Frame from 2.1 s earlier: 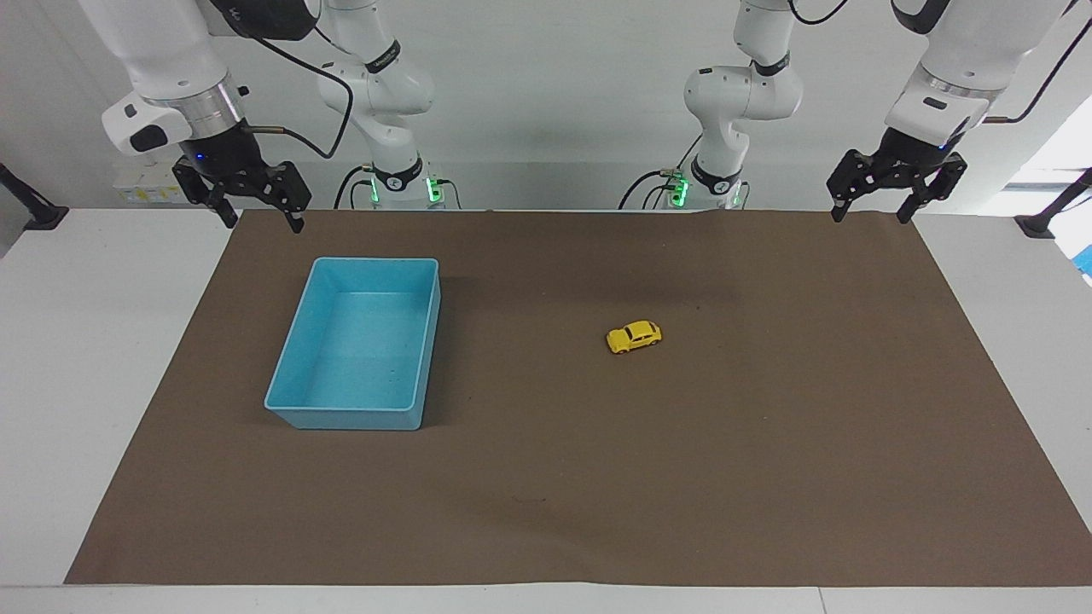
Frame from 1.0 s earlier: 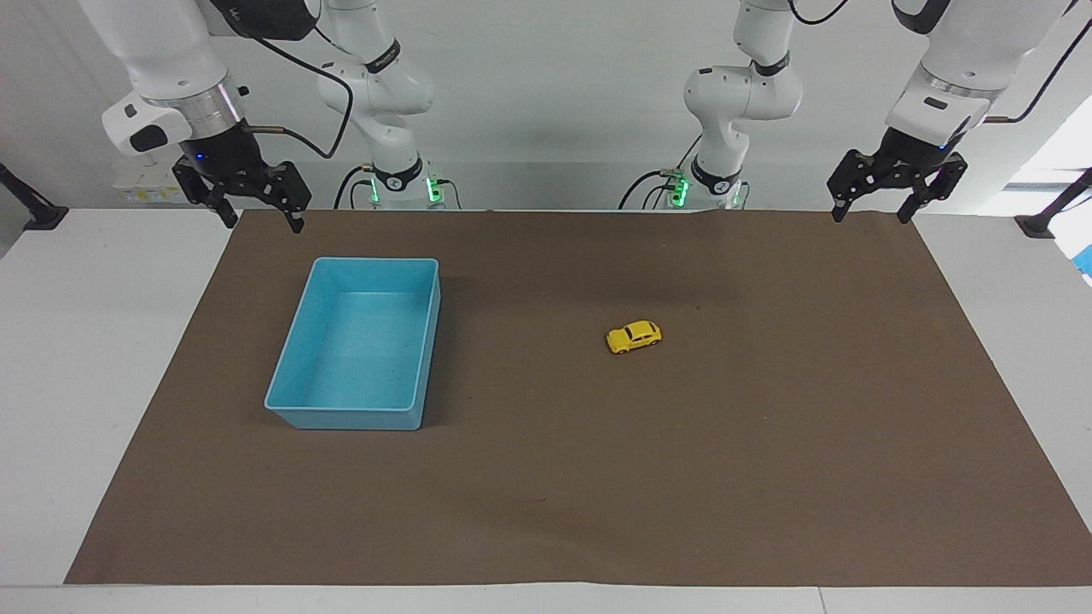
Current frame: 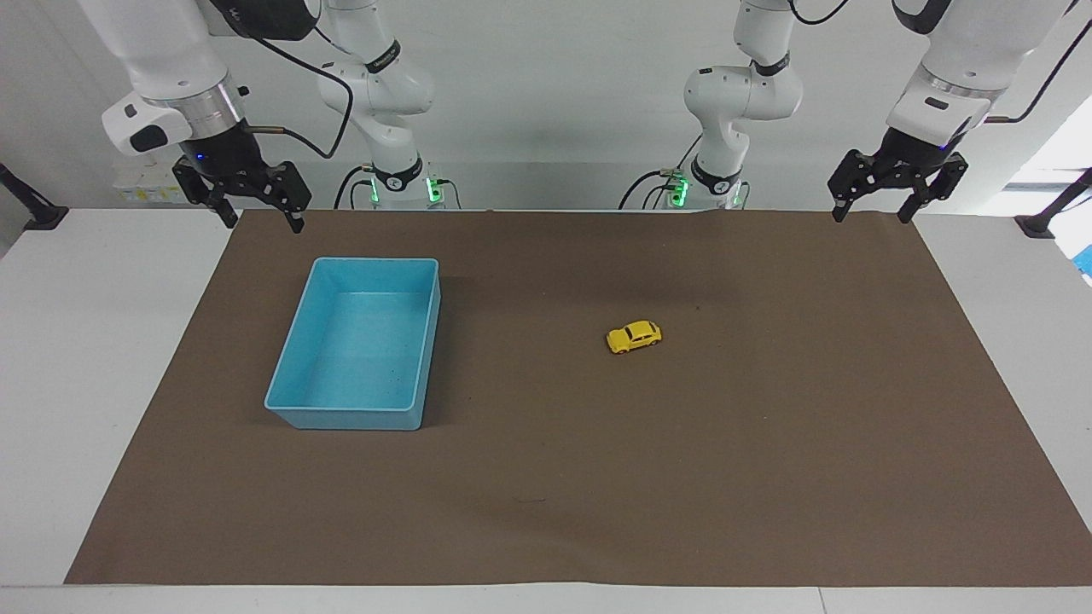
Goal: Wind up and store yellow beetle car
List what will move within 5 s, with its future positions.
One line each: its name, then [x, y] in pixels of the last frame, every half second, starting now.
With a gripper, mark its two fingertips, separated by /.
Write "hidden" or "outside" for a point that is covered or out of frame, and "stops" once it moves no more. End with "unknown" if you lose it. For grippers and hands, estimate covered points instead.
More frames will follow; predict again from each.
robot's left gripper: [840, 218]/[901, 218] [841, 218]/[901, 218] [839, 218]/[900, 219] [838, 229]/[893, 222] [846, 265]/[875, 237] [858, 287]/[854, 247] [835, 315]/[812, 272] [773, 335]/[741, 296] [700, 350]/[667, 316] [652, 340]/[623, 308] [641, 340]/[615, 308]

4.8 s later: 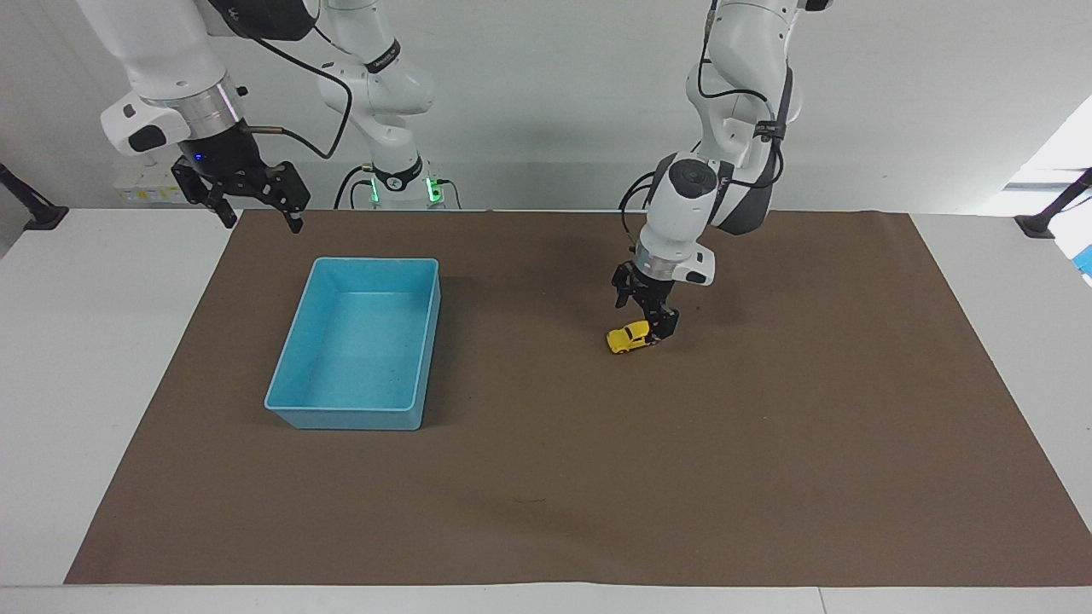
yellow beetle toy car: [635, 336] [635, 336] [626, 333] [633, 331] [661, 330] [692, 329] [711, 330] [689, 336] [557, 369] [468, 398] [454, 401]
robot's left gripper: [647, 342]/[620, 310] [639, 344]/[615, 313] [631, 340]/[621, 325] [638, 340]/[629, 324] [667, 339]/[658, 323] [706, 340]/[696, 323] [725, 340]/[715, 323] [751, 349]/[729, 313] [755, 349]/[733, 311] stops

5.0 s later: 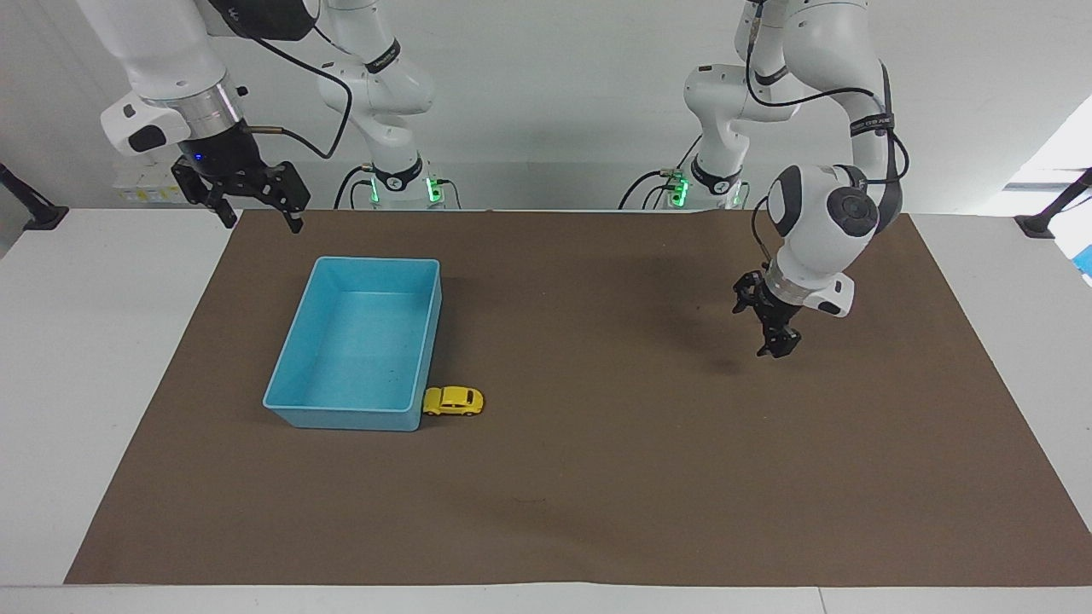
robot's left gripper: [760, 354]/[737, 315] [792, 362]/[762, 323] [822, 358]/[800, 316] [833, 348]/[831, 308] [828, 334]/[847, 303] [824, 308]/[866, 291] [822, 280]/[876, 276] [838, 236]/[896, 235] [836, 208]/[896, 209] [833, 200]/[894, 201] [833, 200]/[893, 201]
robot's right gripper: [233, 223]/[295, 228] [236, 227]/[298, 232] [265, 247]/[322, 254] [309, 278]/[357, 298] [346, 295]/[382, 327] [394, 307]/[407, 348] [407, 310]/[408, 353] [441, 336]/[438, 378] [456, 358]/[455, 399] [451, 369]/[450, 409] [442, 382]/[440, 410]

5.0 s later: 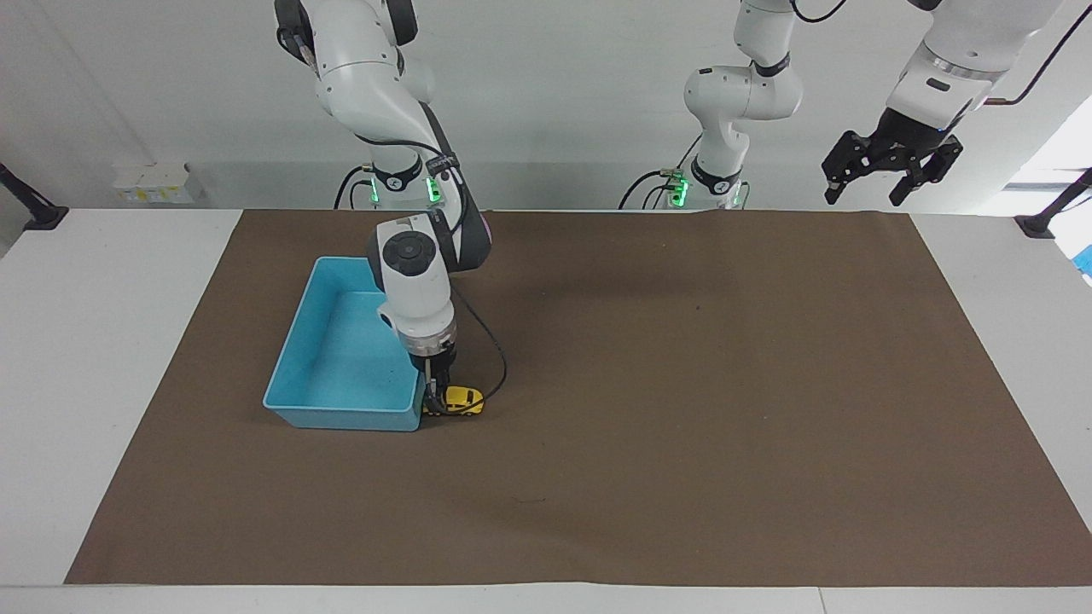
yellow beetle toy car: [454, 401] [454, 399] [458, 397] [473, 385] [465, 358] [453, 350] [395, 318] [382, 319] [365, 325] [369, 329] [376, 329]
robot's right gripper: [442, 381]/[440, 410] [442, 389]/[441, 407] [455, 387]/[455, 405] [464, 374]/[466, 392] [453, 352]/[463, 368] [423, 333]/[442, 344] [384, 310]/[407, 314] [344, 318]/[369, 316] [354, 326]/[376, 325] [356, 325]/[377, 324] [363, 328]/[388, 327]

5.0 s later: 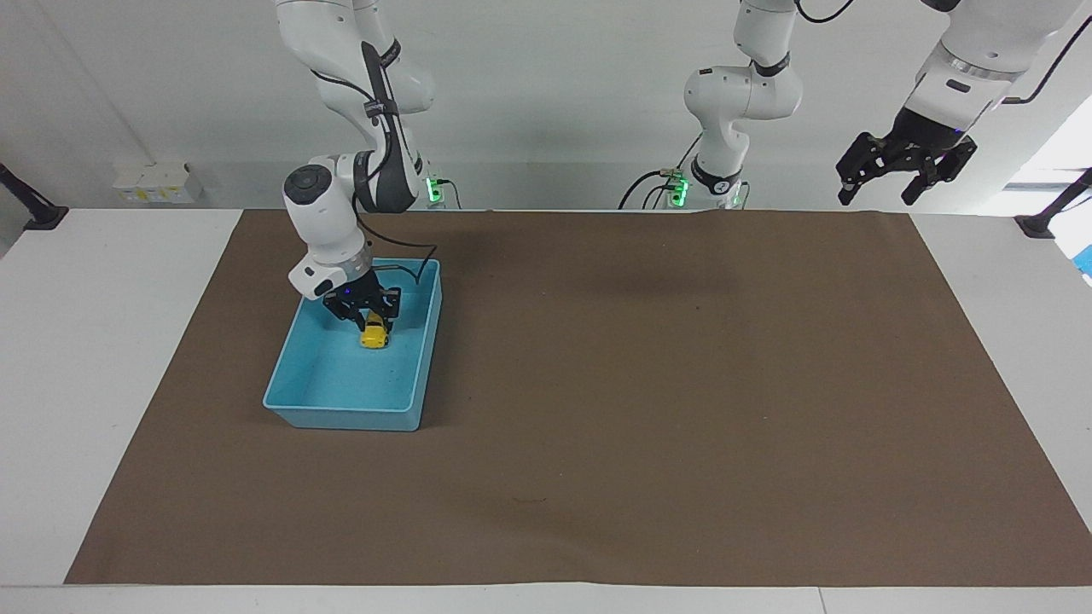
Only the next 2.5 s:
robot's right gripper: [364, 328]/[387, 327] [347, 324]/[393, 321] [314, 316]/[365, 315] [276, 303]/[332, 307] [262, 258]/[320, 264] [262, 216]/[320, 222]

